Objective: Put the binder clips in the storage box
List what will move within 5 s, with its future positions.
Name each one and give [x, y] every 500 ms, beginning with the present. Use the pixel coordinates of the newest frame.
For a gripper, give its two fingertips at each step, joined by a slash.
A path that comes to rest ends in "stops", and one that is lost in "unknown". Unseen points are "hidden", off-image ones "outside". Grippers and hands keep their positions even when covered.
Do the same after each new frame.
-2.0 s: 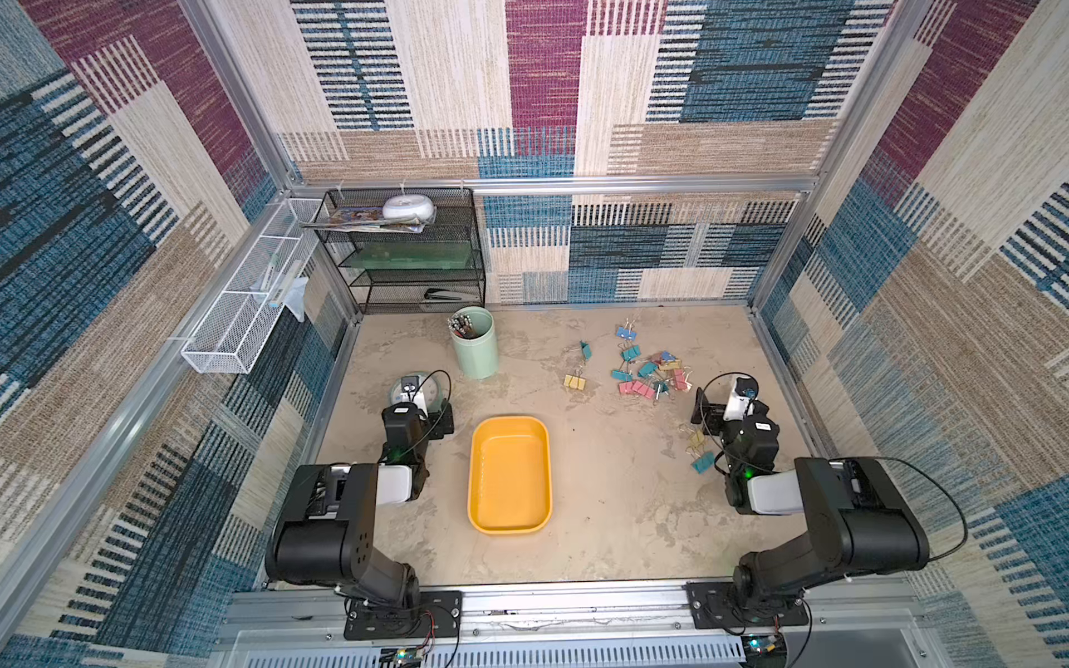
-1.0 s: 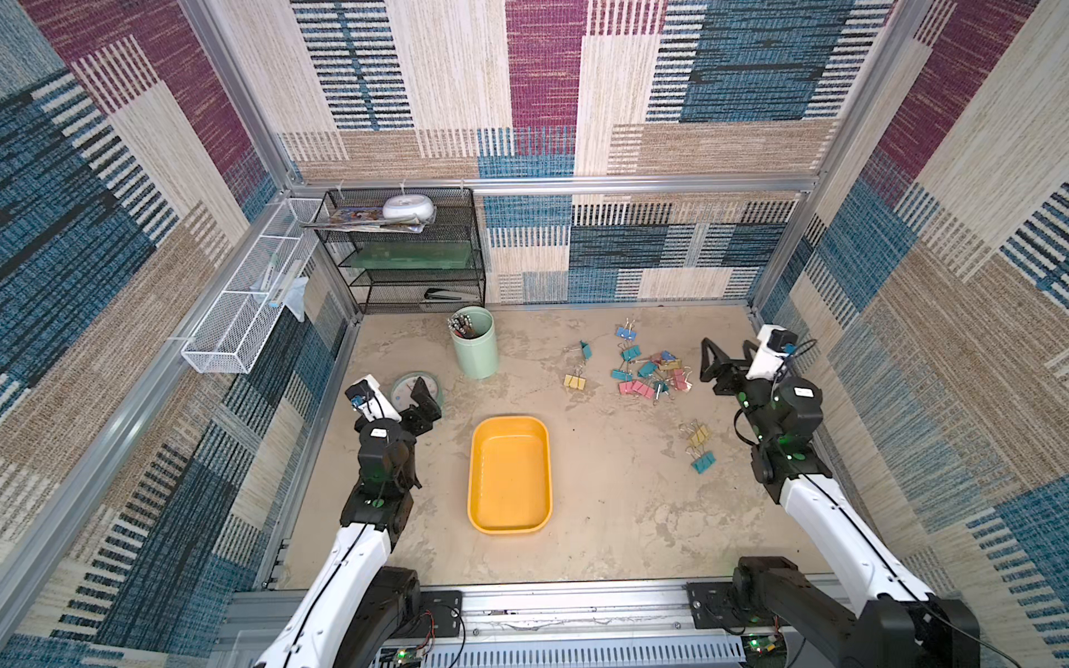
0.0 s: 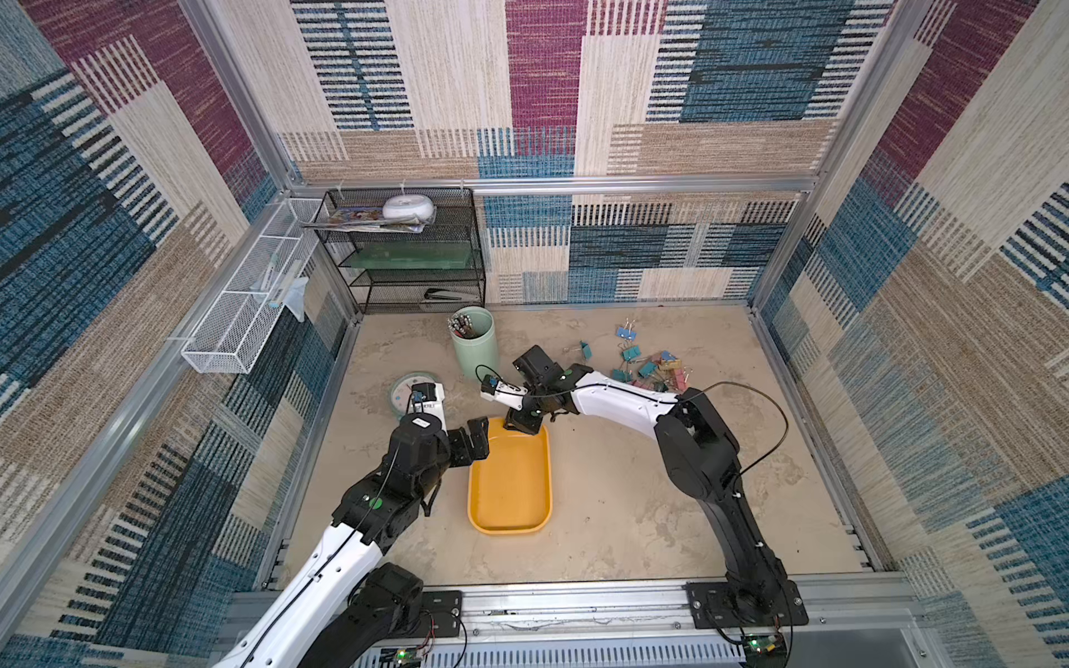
yellow storage box: [509, 474] [529, 470] [581, 476] stops
yellow binder clip: hidden [575, 382] [575, 382] [575, 382] [574, 383] [572, 384] [579, 386] [571, 444] [546, 466] stops
robot's left gripper: [440, 426]/[486, 420] [442, 412]/[488, 406] [473, 375]/[518, 389] [485, 389]/[526, 407] [486, 391]/[526, 410] [486, 393]/[525, 409] [486, 393]/[525, 408] [497, 397]/[532, 416] stops
robot's right gripper: [505, 427]/[510, 414] [560, 434]/[562, 433] [636, 477]/[639, 477] [608, 389]/[622, 389] [572, 365]/[583, 361] [569, 373]/[577, 370] [577, 373]/[578, 372] [579, 434]/[580, 434] [549, 456]/[550, 456] [547, 449]/[557, 449] [675, 402]/[686, 409]

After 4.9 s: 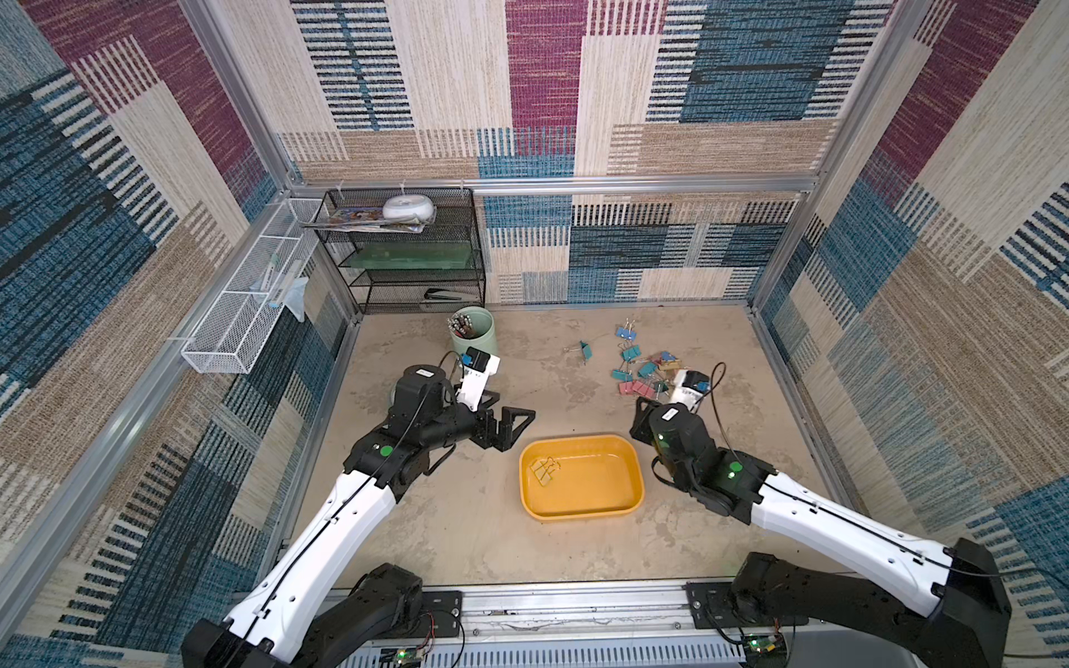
teal binder clip: hidden [703, 461] hidden [666, 417] [602, 445] [549, 475] [536, 489] stops
robot's right gripper: [641, 400]/[652, 405] [698, 436]/[713, 444] [699, 448]/[710, 454] [707, 431]/[708, 432] [599, 432]/[600, 432] [546, 474]/[548, 474] [548, 467]/[558, 467] [636, 393]/[654, 396] [667, 402]/[689, 405] [684, 422]/[699, 423] [697, 426]/[699, 426]

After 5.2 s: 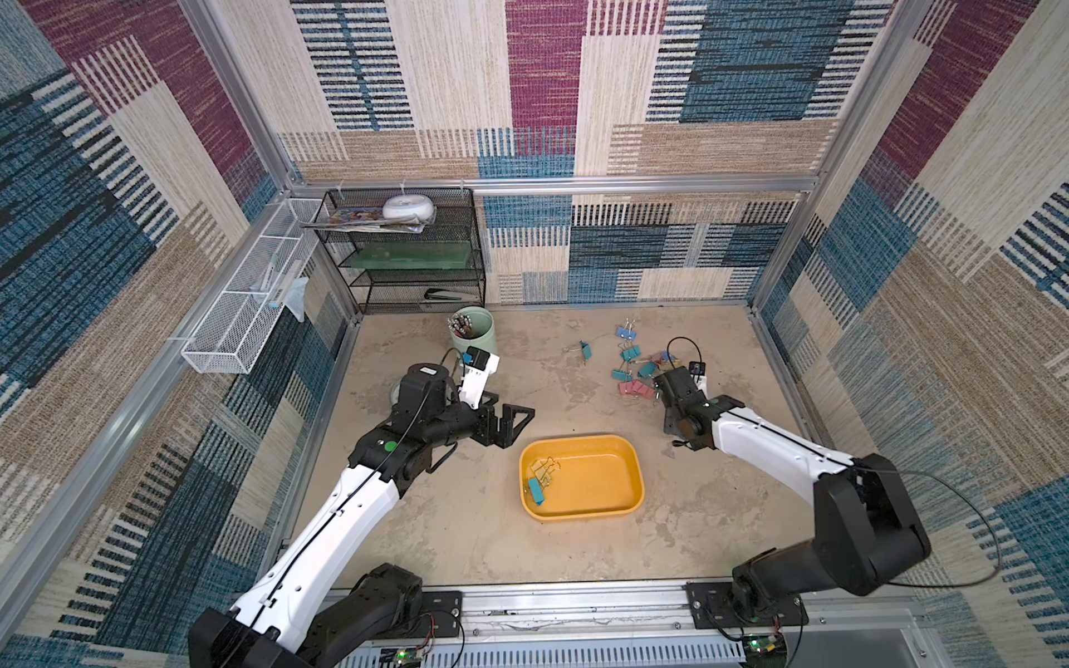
yellow binder clip: hidden [618, 441] [563, 478] [543, 498] stops
pink binder clip: [628, 387] [628, 387] [628, 387] [628, 387] [628, 387] [628, 387] [628, 387] [628, 391] [606, 407] [565, 433] [534, 474]
robot's right gripper: [692, 417]/[694, 418] [632, 429]/[633, 429] [564, 468]/[565, 468] [544, 487]/[545, 487] [558, 454]/[571, 450] [638, 387]/[655, 392] [633, 388]/[647, 399] [637, 396]/[637, 396] [638, 396]/[639, 396] [588, 439]/[589, 439] [556, 474]/[557, 474]

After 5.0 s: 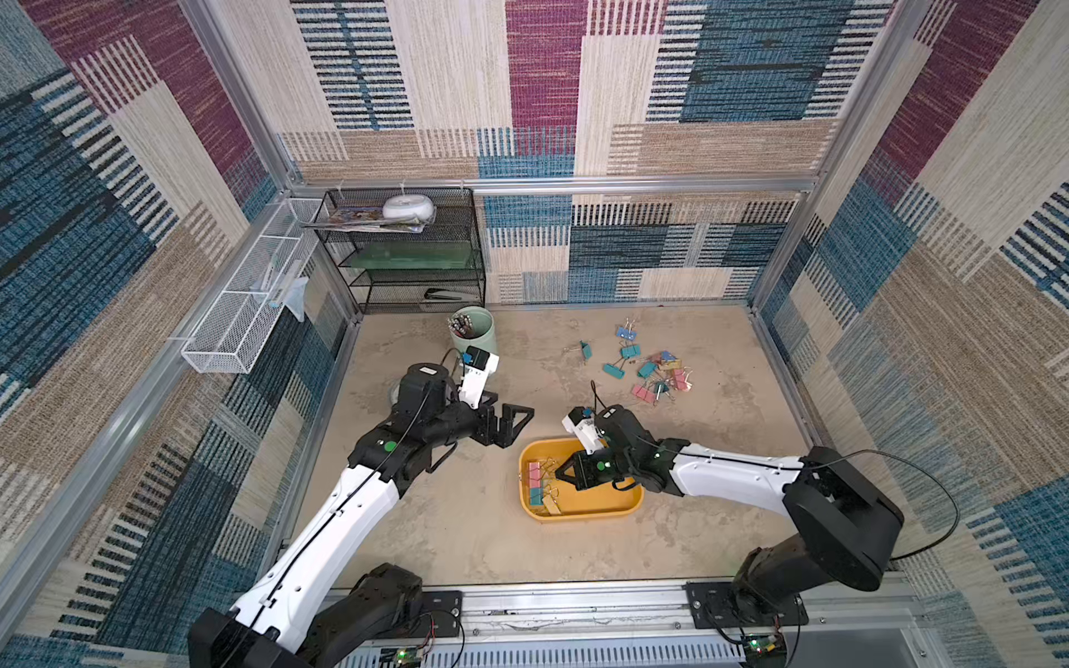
teal binder clip: [585, 351] [585, 351] hidden hidden hidden hidden [548, 453] [540, 460] stops
robot's right gripper: [556, 474]/[557, 474] [567, 423]/[578, 421] [582, 341]/[594, 343] [578, 359]/[589, 358] [589, 360]/[590, 360] [588, 401]/[589, 400] [558, 469]/[559, 468] [548, 479]/[552, 477] [573, 417]/[586, 415] [606, 357]/[620, 355] [601, 380]/[620, 372]

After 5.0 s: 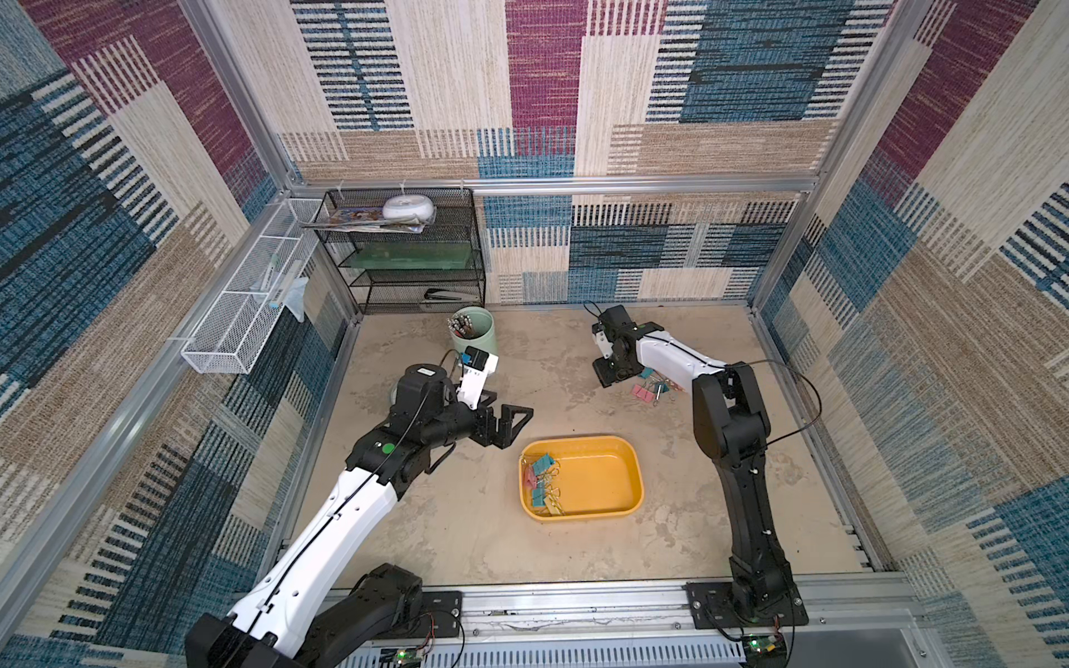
teal binder clip: hidden hidden [606, 377] hidden hidden hidden [573, 461] [562, 470] stops
robot's right gripper: [602, 380]/[621, 372] [608, 378]/[617, 375] [598, 378]/[613, 373] [600, 386]/[615, 381] [602, 386]/[611, 383] [592, 401]/[601, 397] [574, 466]/[583, 464] [556, 472]/[568, 469] [552, 459]/[564, 456] [641, 386]/[656, 389] [646, 358]/[660, 361]

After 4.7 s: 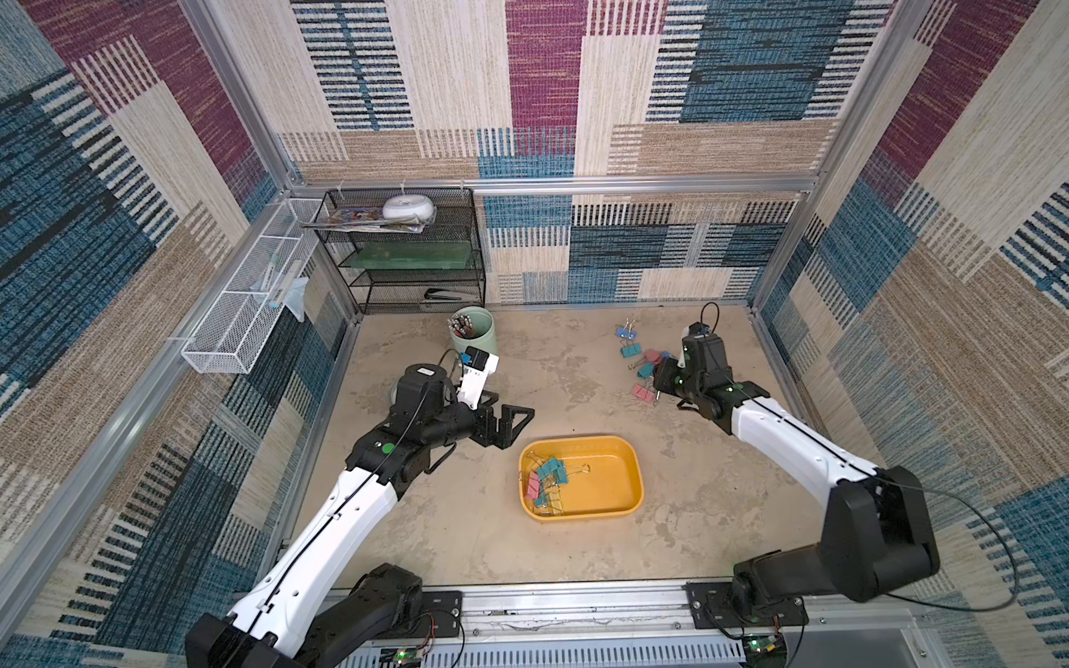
pink binder clip: [641, 392] [641, 392] [644, 394] [632, 401] [597, 444] [567, 491] stops
teal binder clip: [660, 389] [660, 389] [686, 416] [703, 439] [707, 449] [707, 449] [707, 449] hidden hidden hidden hidden
robot's left gripper: [498, 397]/[533, 413] [498, 397]/[533, 413] [497, 396]/[532, 412] [497, 396]/[532, 413] [498, 397]/[533, 413] [498, 397]/[533, 413] [499, 397]/[534, 414] [505, 395]/[537, 413] [504, 395]/[537, 413] [504, 395]/[537, 412] [552, 394]/[569, 399]
robot's right gripper: [654, 368]/[669, 373] [639, 366]/[652, 367] [642, 385]/[646, 385] [638, 374]/[639, 375] [600, 441]/[600, 441] [563, 478]/[564, 478] [563, 470]/[573, 471] [667, 403]/[683, 411] [689, 435]/[710, 441] [705, 433]/[707, 434] [655, 412]/[657, 412]

